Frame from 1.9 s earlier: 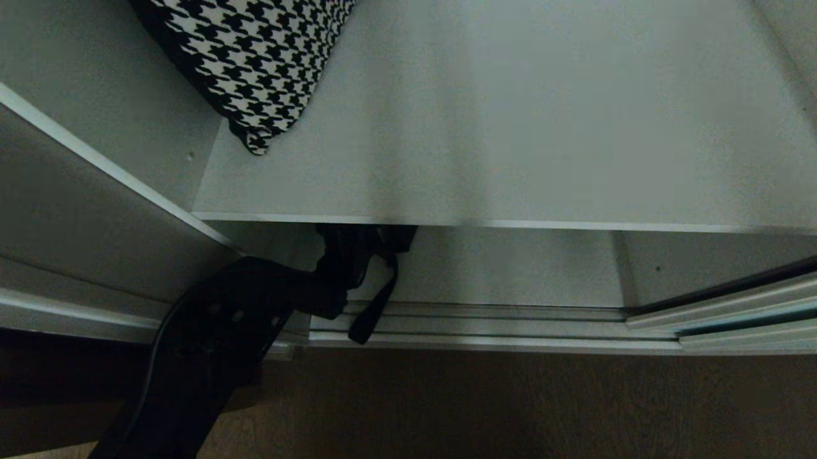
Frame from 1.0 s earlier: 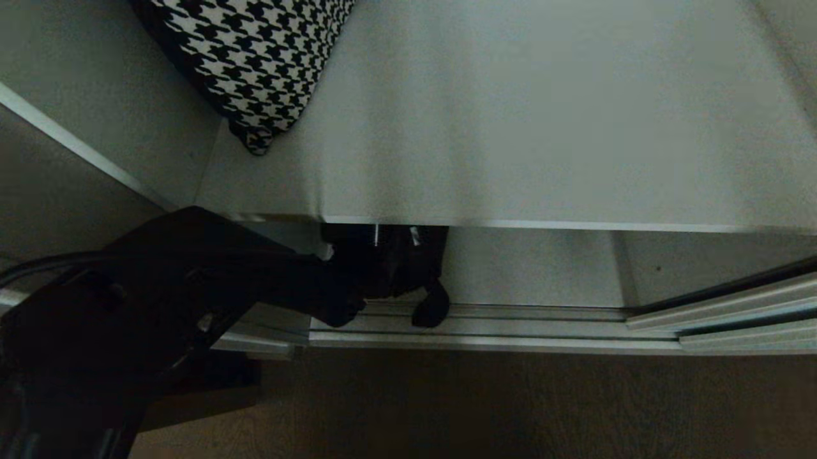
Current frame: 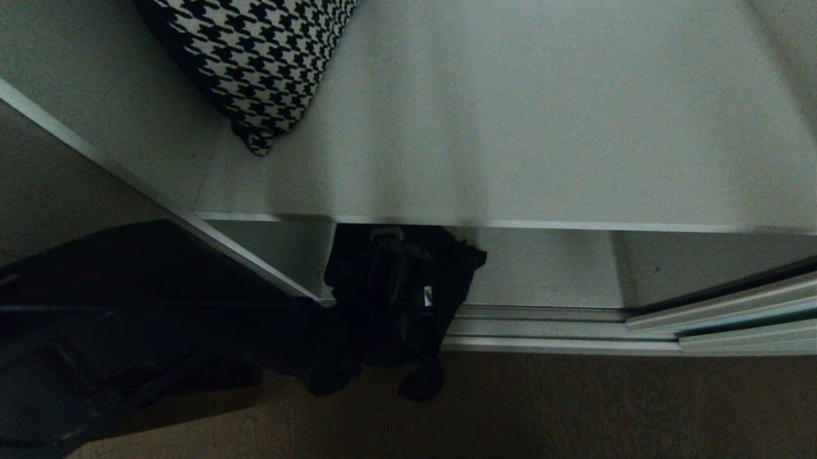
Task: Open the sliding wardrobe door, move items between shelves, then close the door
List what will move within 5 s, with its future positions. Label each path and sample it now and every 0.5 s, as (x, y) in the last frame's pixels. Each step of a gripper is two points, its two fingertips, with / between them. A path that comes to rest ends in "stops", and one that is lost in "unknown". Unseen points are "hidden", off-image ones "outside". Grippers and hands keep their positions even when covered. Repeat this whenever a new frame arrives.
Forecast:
robot's left gripper: (396, 269)/(397, 269) (394, 287)/(395, 286) (377, 266)/(378, 266) (371, 294)/(372, 294) (369, 298)/(372, 298) (374, 325)/(409, 327) (393, 334)/(439, 339) (405, 326)/(452, 337) (389, 311)/(432, 326) (371, 316)/(414, 338) (372, 319)/(404, 358)

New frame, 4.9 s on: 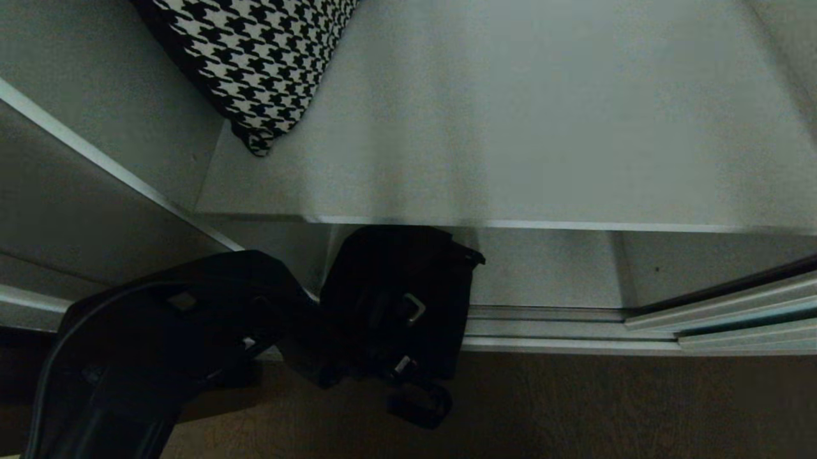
black fabric bag: (398, 306) (398, 306) (398, 306) (398, 306) (398, 306) (398, 306) (398, 306) (398, 306) (403, 305) (412, 302) (417, 301)
robot's left gripper: (373, 316)/(409, 351) (366, 308)/(386, 354) (370, 278)/(384, 323) (370, 275)/(381, 324) (367, 290)/(374, 342) (364, 306)/(370, 357) (368, 307)/(374, 356) (374, 309)/(380, 337) (378, 326)/(378, 327) (401, 320)/(402, 321) (414, 317)/(415, 317)

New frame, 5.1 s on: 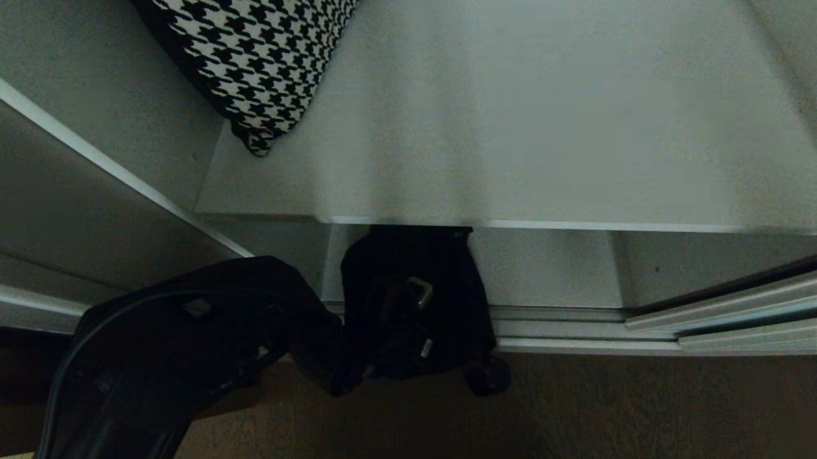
black fabric bag: (417, 301) (414, 298) (409, 296) (403, 302) (393, 324) (386, 333) (382, 350) (363, 364) (344, 371) (317, 335) (291, 300)
robot's left gripper: (415, 317)/(416, 318) (419, 315)/(420, 315) (415, 310)/(416, 311) (408, 309)/(409, 309) (394, 318)/(395, 319) (376, 300)/(378, 300) (356, 311)/(358, 311) (331, 328)/(333, 328) (302, 323)/(303, 324) (261, 260)/(263, 260) (194, 197)/(196, 198)

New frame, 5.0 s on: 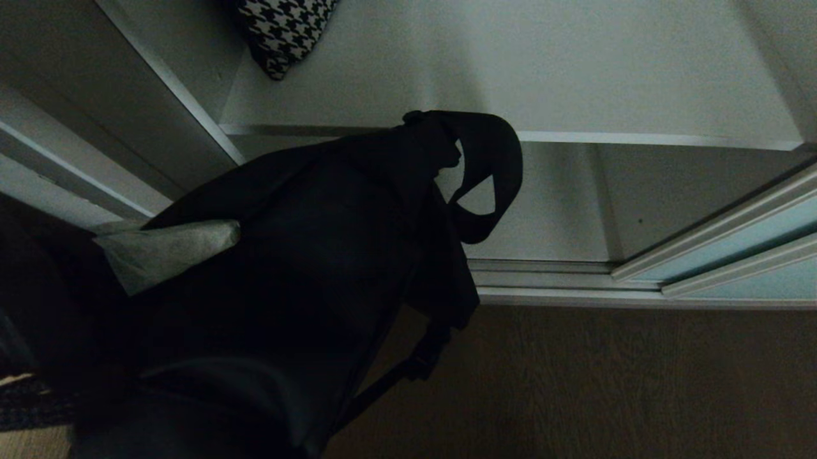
black fabric bag: (291, 300) (277, 246) (264, 192) (336, 143) (398, 92) (427, 45) (439, 32) (437, 29) (425, 21) (421, 19) (439, 35)
robot's left gripper: (194, 197)/(196, 198) (148, 89)/(150, 89) outside outside outside outside outside outside outside stops

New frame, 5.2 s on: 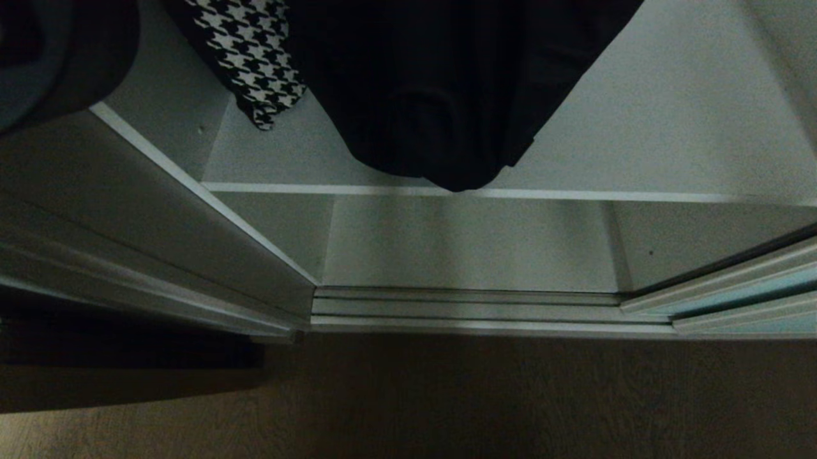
black fabric bag: (449, 45) (479, 62) (485, 66) (482, 60) (480, 55) (486, 58) (487, 59) (488, 59) (479, 58) (456, 60) (447, 61)

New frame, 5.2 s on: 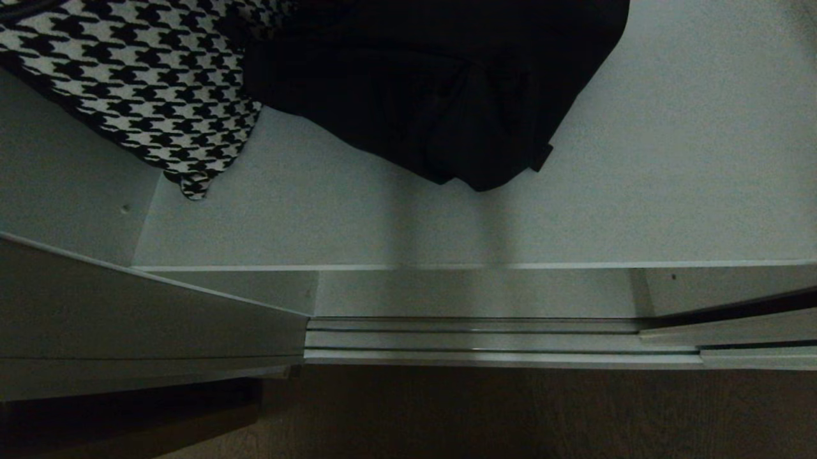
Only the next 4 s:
black fabric bag: (447, 61) (458, 49) (469, 37) (478, 24) (474, 7) (470, 3) stops

